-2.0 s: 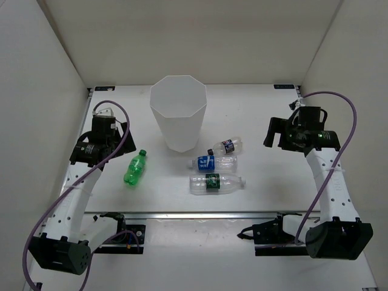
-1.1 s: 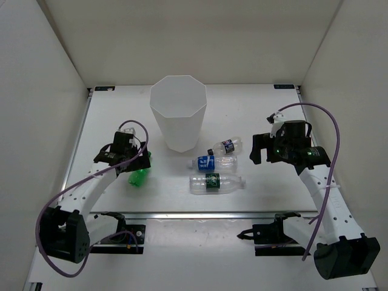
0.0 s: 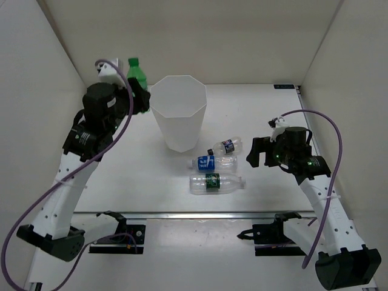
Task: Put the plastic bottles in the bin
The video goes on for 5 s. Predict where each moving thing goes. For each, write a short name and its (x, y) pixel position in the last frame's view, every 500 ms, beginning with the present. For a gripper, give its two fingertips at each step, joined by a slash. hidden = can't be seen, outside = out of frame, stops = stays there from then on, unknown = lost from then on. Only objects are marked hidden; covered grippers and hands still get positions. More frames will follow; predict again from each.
green plastic bottle: (138, 84) (183, 108) hidden hidden hidden hidden hidden hidden hidden hidden hidden
small clear bottle with black cap: (226, 147) (226, 147) (226, 147) (225, 147) (224, 148) (224, 119) (212, 67) (180, 100) (181, 110) (181, 113) (181, 113)
clear bottle with blue label: (213, 163) (213, 163) (213, 163) (213, 164) (214, 173) stops
clear bottle with green label: (216, 183) (216, 183) (216, 183) (216, 184) (217, 193) (216, 213) stops
robot's left gripper: (134, 95)/(150, 93) (169, 88)/(190, 88) (123, 102)/(147, 99) (90, 157)/(112, 147) (93, 158)/(115, 148) (95, 155)/(117, 145) (101, 151)/(122, 142) (105, 151)/(127, 144) (157, 159)/(175, 167) (201, 157)/(214, 172) (210, 158)/(220, 174)
robot's right gripper: (247, 158)/(268, 155) (237, 159)/(258, 157) (233, 141)/(254, 146) (223, 138)/(242, 143) (224, 140)/(236, 144) (227, 106)/(240, 111) (214, 46)/(232, 47) (171, 74)/(195, 65) (239, 98)/(262, 100) (270, 128)/(291, 136) (275, 134)/(296, 143)

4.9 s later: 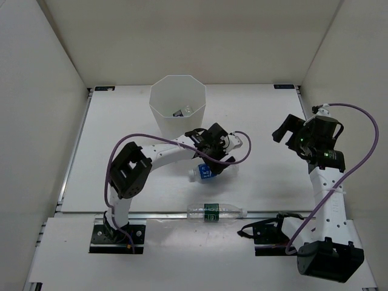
clear bottle with blue label: (214, 170) (215, 162) (221, 100) (187, 70) (187, 101) (187, 120) stops
clear bottle with green label: (216, 213) (216, 213) (216, 213) (216, 213) (216, 213) (216, 213) (216, 213) (214, 207) (202, 119) (178, 85) (174, 110)
robot's left gripper: (210, 157)/(220, 172) (211, 164)/(217, 173) (202, 81)/(217, 89) (171, 74)/(194, 76) (145, 82)/(169, 80) (107, 168)/(128, 160) (107, 172)/(128, 164) (108, 170)/(129, 162) (113, 172)/(134, 164) stops
robot's right gripper: (275, 133)/(296, 143) (275, 138)/(296, 148) (275, 136)/(297, 145) (247, 146)/(268, 146) (233, 159)/(252, 151) (205, 206)/(209, 183) (206, 222)/(208, 200) (204, 209)/(205, 202) (186, 121)/(194, 109) (161, 74)/(168, 67) (176, 78)/(193, 66)

